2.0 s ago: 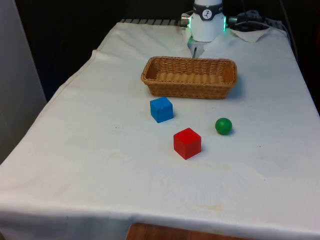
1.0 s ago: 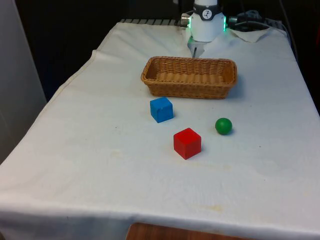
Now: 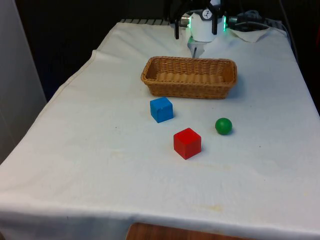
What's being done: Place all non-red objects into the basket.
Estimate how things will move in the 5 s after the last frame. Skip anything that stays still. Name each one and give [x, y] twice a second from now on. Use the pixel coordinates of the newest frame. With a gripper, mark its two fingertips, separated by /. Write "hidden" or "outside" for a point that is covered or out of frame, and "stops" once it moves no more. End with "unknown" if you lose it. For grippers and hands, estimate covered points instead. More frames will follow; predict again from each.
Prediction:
black two-finger gripper: [177, 38]/[215, 34] [171, 54]/[207, 48] [165, 69]/[199, 63] [162, 79]/[195, 72] [153, 91]/[185, 83] [152, 97]/[182, 89] [154, 104]/[184, 94] [155, 107]/[183, 103] [154, 110]/[182, 103] [153, 112]/[182, 104] [154, 113]/[182, 103]

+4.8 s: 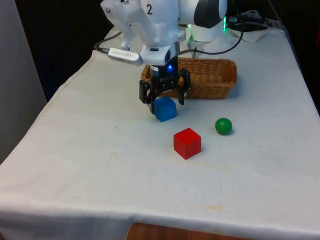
blue cube: [165, 109] [165, 109] [165, 109] [165, 109] [166, 108] [167, 107] [168, 107] [169, 94] [167, 81] [163, 67] [166, 57]
black two-finger gripper: [153, 113]/[182, 104] [155, 113]/[182, 102] [156, 112]/[183, 101] [158, 111]/[183, 100] [159, 113]/[181, 101] [161, 114]/[178, 102] [162, 115]/[177, 103] [162, 103]/[177, 90] [160, 89]/[175, 76] [156, 74]/[171, 61] [160, 64]/[174, 52]

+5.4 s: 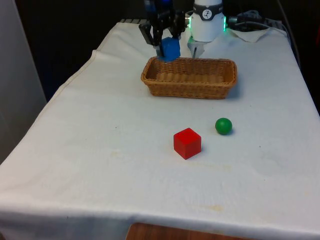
blue cube: [169, 49] [173, 52] [177, 57] [175, 66] [174, 75] stops
black two-finger gripper: [162, 56]/[177, 44] [168, 59]/[181, 47] [171, 64]/[184, 53] [169, 70]/[186, 58] [166, 76]/[187, 64] [166, 68]/[189, 58] [175, 67]/[198, 55] [184, 65]/[208, 53] [192, 67]/[216, 55] [198, 75]/[223, 63] [204, 84]/[230, 72]

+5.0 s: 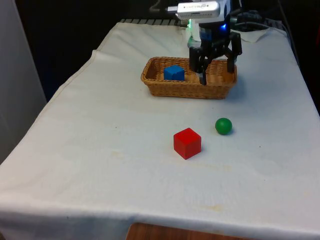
green ball: [223, 126] [223, 126] [223, 126] [223, 126] [223, 126] [223, 126] [223, 126] [224, 126] [224, 119] [222, 109] [222, 94]
black two-finger gripper: [204, 84]/[230, 72] [208, 98]/[236, 86] [208, 110]/[238, 99] [207, 119]/[238, 108] [210, 125]/[241, 113] [213, 130]/[244, 119] [212, 133]/[243, 122] [215, 134]/[238, 127] [217, 129]/[234, 123] [214, 119]/[232, 113] [214, 105]/[232, 99]

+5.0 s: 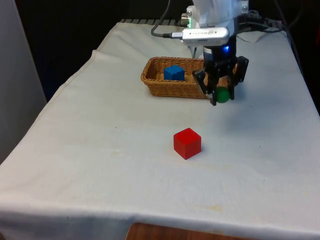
green ball: [222, 94] [222, 78] [219, 61] [217, 50] [215, 44] [214, 43] [211, 49] [207, 57] [204, 66] [202, 74] [202, 79]
black two-finger gripper: [214, 105]/[232, 99] [214, 88]/[231, 82] [212, 71]/[230, 65] [210, 60]/[227, 54] [208, 54]/[226, 49] [208, 53]/[224, 47] [204, 58]/[221, 53] [201, 66]/[217, 61] [197, 74]/[213, 71] [194, 81]/[210, 79] [191, 80]/[212, 78]

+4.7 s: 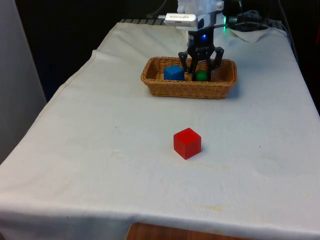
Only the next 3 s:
green ball: [202, 76] [202, 81] [202, 84] stops
black two-finger gripper: [194, 83]/[210, 82] [189, 79]/[214, 76] [188, 71]/[218, 66] [190, 61]/[220, 55] [190, 57]/[222, 51] [187, 58]/[220, 51] [183, 60]/[217, 53]

